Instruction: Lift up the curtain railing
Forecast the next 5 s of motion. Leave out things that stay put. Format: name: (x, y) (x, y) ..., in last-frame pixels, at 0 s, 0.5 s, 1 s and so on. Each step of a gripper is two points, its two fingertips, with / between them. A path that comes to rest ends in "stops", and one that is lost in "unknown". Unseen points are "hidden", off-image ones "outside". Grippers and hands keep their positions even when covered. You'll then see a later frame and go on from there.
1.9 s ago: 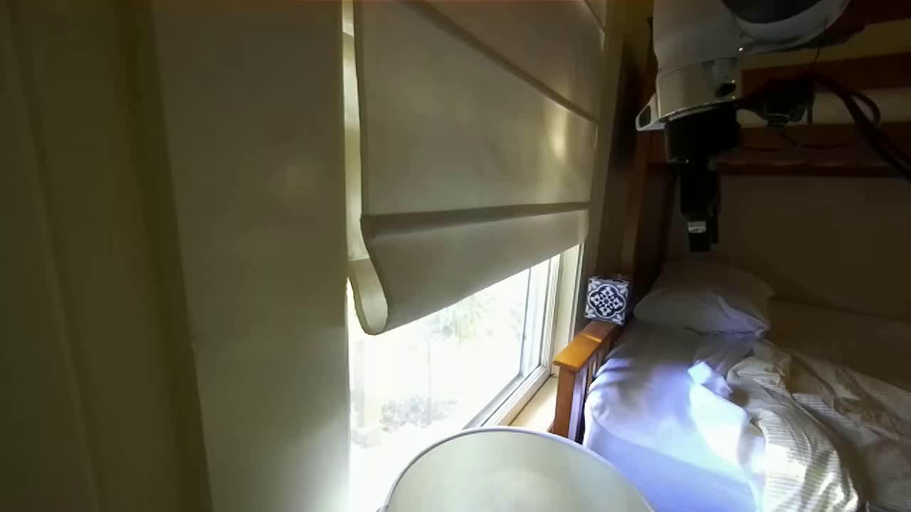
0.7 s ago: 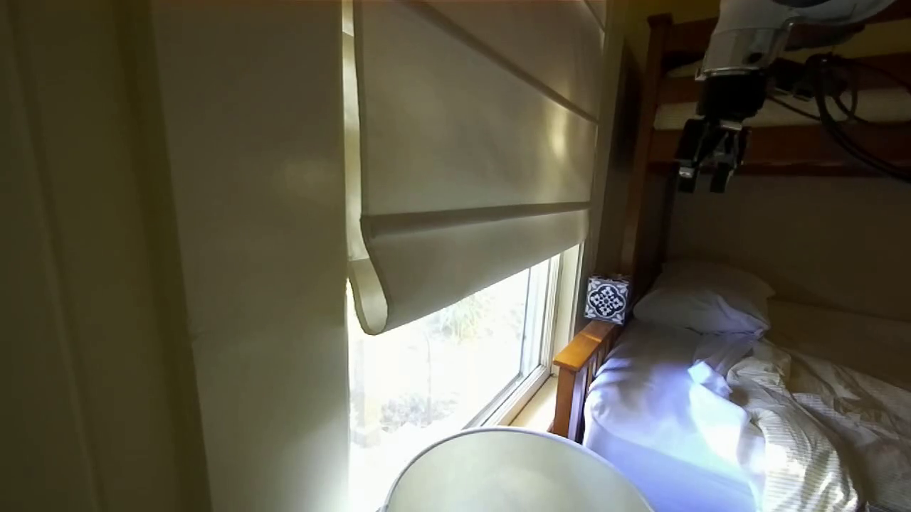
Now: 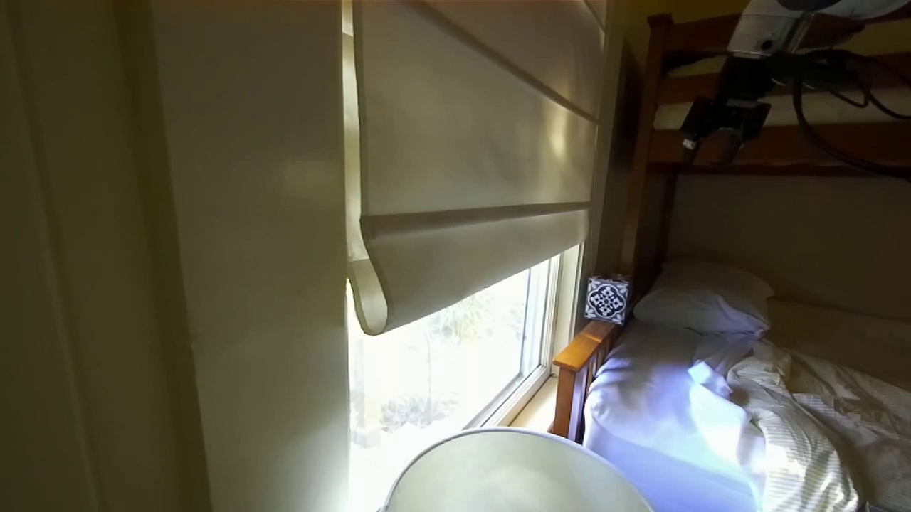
gripper: (724, 162)/(688, 162) (694, 139)/(659, 137) (681, 127)/(647, 128) (684, 128)/(650, 130) (688, 101)/(653, 104) (700, 35)/(662, 34) outside (658, 27)/(619, 39) (660, 48)/(623, 59) (652, 52)/(616, 59) (638, 58)/(603, 61)

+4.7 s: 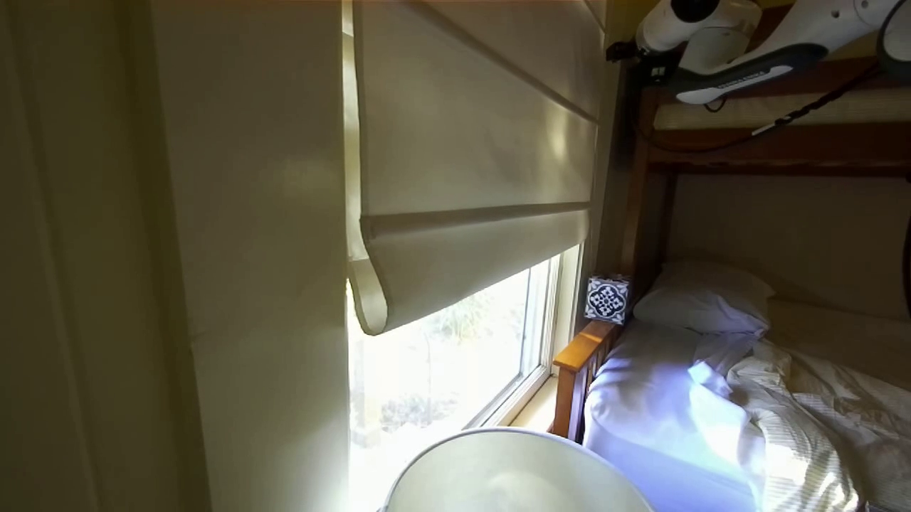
thin white pull cord: (596, 156) (596, 156) (596, 156) (602, 156) (616, 156) (611, 156) (608, 156) (615, 159) (623, 161) (619, 161) (615, 161)
gripper: (649, 53)/(613, 58) (631, 59)/(598, 60) (631, 57)/(597, 56) (649, 56)/(615, 54) (660, 65)/(636, 63) (629, 68)/(623, 68) (618, 70)/(618, 70) (618, 99)/(618, 99) (624, 145)/(624, 145) (620, 150)/(614, 152) (614, 147)/(613, 147)

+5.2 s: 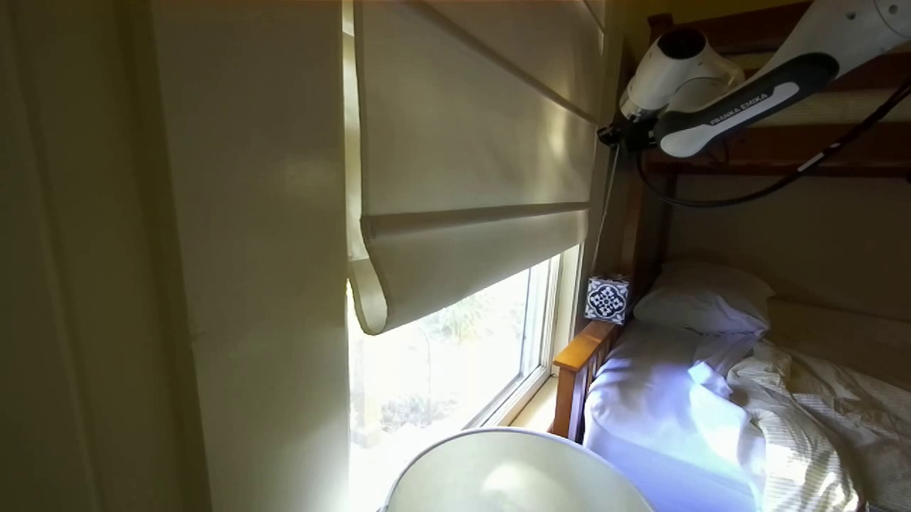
thin white pull cord: (613, 161) (606, 158) (602, 157) stops
gripper: (611, 146)/(611, 146) (615, 138)/(600, 142) (611, 136)/(598, 139) (630, 124)/(601, 131) (646, 81)/(612, 86) (643, 78)/(609, 79) (633, 49)/(599, 42) (626, 48)/(594, 39) (627, 42)/(594, 35) (633, 42)/(602, 35) (628, 41)/(614, 38)

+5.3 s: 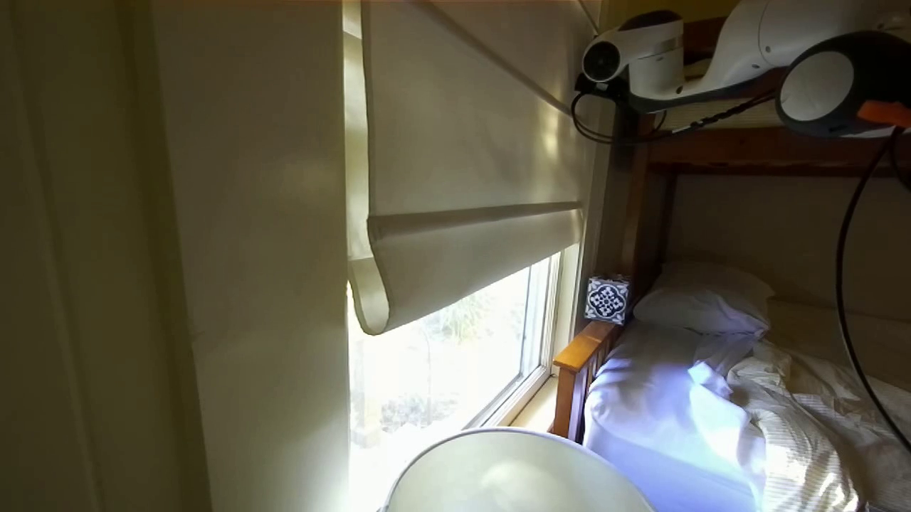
beige roman blind: (470, 149) (470, 148) (468, 148) (472, 142) (474, 127) (476, 116) stops
thin white pull cord: (595, 156) (598, 156) (618, 156) (621, 157) (623, 159) (626, 161) (629, 162) (627, 163) (623, 165) (624, 165) (612, 162)
gripper: (623, 40)/(619, 40) (615, 43)/(615, 43) (638, 37)/(638, 37) (637, 50)/(636, 50) (632, 100)/(632, 100) (629, 133)/(629, 133) (630, 134)/(629, 134) (623, 148)/(622, 148) (618, 165)/(618, 165) (619, 167)/(618, 167) (619, 139)/(615, 140)

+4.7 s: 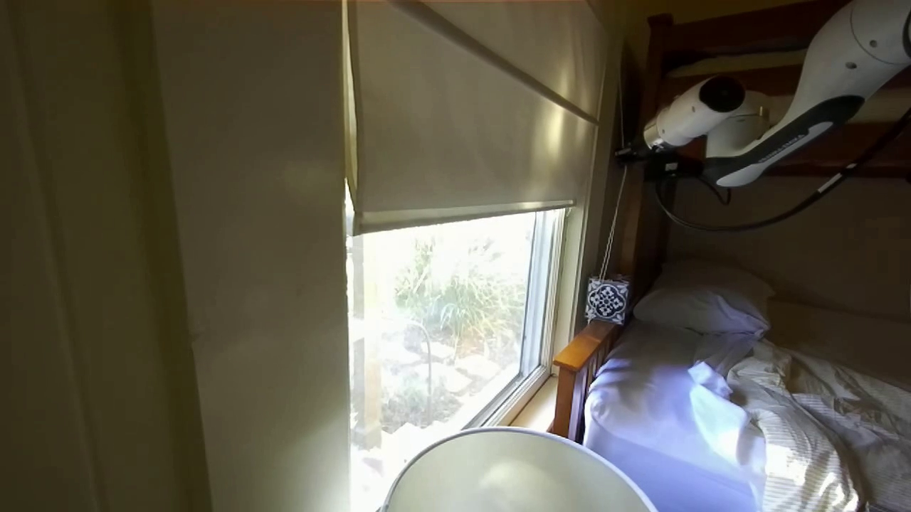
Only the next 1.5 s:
thin white pull cord: (625, 165) (601, 160) stops
gripper: (619, 164)/(619, 164) (618, 114)/(605, 117) (600, 160)/(578, 174) unknown

